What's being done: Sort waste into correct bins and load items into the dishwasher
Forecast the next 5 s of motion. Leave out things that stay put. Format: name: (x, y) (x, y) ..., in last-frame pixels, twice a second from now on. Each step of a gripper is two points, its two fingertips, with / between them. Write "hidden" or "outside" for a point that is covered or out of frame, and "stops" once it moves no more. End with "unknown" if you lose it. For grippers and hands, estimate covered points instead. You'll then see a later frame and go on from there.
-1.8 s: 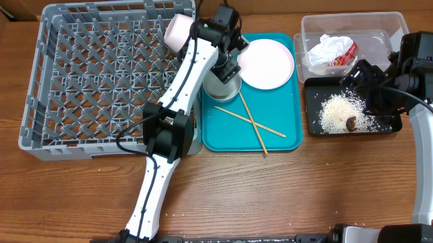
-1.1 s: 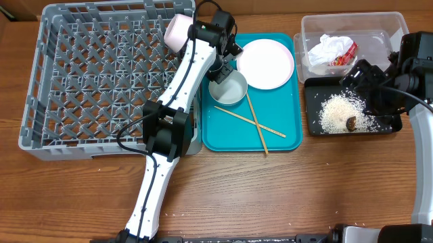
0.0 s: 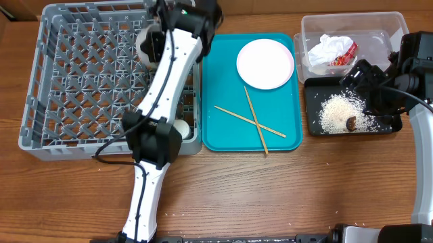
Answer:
grey bowl: (149, 46) (153, 55) (163, 55) (162, 57) (160, 59) (163, 61) (166, 63) (169, 66) (173, 74) (178, 83) (179, 86)
robot's left gripper: (142, 53)/(143, 53) (141, 61)/(141, 61) (155, 60)/(155, 60) (153, 56)/(153, 56) (152, 55)/(152, 55) (152, 52)/(152, 52) (154, 56)/(154, 56) (166, 70)/(169, 72) (182, 67)/(198, 74) (224, 44)/(249, 52) (231, 62)/(247, 60)

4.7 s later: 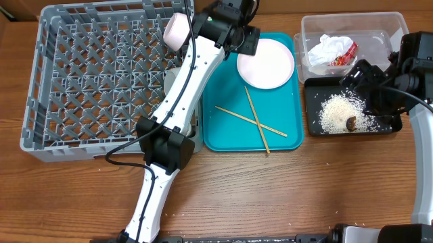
pale pink plate: (265, 64) (265, 64) (268, 63) (253, 35) hidden (134, 20) (140, 36) stops
wooden chopstick: (257, 120) (257, 120) (257, 120) (257, 120) (257, 120) (257, 120) (257, 120) (257, 120) (257, 120) (257, 120) (248, 106)
robot's left gripper: (231, 39)/(252, 42) (232, 70)/(246, 69) (241, 69)/(241, 69) (235, 49)/(235, 49) outside (113, 5)/(113, 5) (131, 15)/(147, 21) (231, 48)/(243, 51) (260, 104)/(269, 105) (247, 100)/(260, 100) (257, 108)/(257, 108)

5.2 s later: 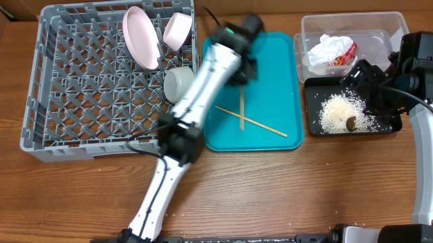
wooden chopstick: (242, 96) (150, 70) (160, 107) stops
wooden chopstick: (251, 122) (251, 122) (251, 122) (251, 122) (253, 117) (256, 110) (259, 103) (232, 93) (186, 81) (150, 73) (154, 80)
robot's left gripper: (243, 86)/(243, 86) (150, 53)/(150, 53) (146, 64)/(161, 64) (249, 92)/(267, 96) (243, 117)/(264, 110) (244, 125)/(260, 116) (261, 112)/(261, 112) (240, 63)/(240, 63) (161, 50)/(161, 50) (149, 74)/(152, 74) (127, 59)/(151, 57)

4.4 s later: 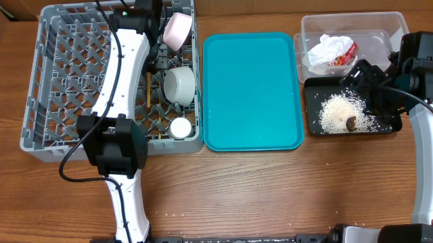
wooden chopstick: (149, 72) (153, 78) (156, 82) stops
robot's left gripper: (149, 70)/(149, 70) (133, 64)/(155, 63) (99, 102)/(127, 97) (122, 141)/(160, 136) (112, 127)/(153, 129) (116, 139)/(154, 141) (119, 142)/(156, 144) stops
robot's right gripper: (341, 82)/(369, 106) (341, 82)/(369, 106) (341, 82)/(369, 106) (341, 82)/(369, 106) (341, 82)/(369, 106) (341, 82)/(369, 106) (341, 82)/(369, 106) (341, 82)/(369, 106) (322, 112)/(358, 112) (315, 134)/(349, 130) (316, 137)/(351, 135)

